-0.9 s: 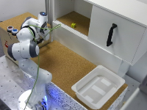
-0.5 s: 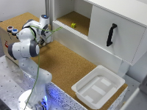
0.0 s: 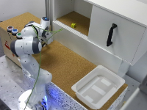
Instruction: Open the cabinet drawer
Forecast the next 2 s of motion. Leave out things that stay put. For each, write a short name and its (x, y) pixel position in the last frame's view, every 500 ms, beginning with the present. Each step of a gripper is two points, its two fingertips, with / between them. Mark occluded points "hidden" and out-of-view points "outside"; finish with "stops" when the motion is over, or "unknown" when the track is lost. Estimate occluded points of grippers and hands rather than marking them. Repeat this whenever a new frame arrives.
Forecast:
gripper: (45, 43)/(40, 39) (45, 43)/(40, 38) (45, 43)/(40, 38) (43, 42)/(41, 39) (43, 41)/(41, 40)

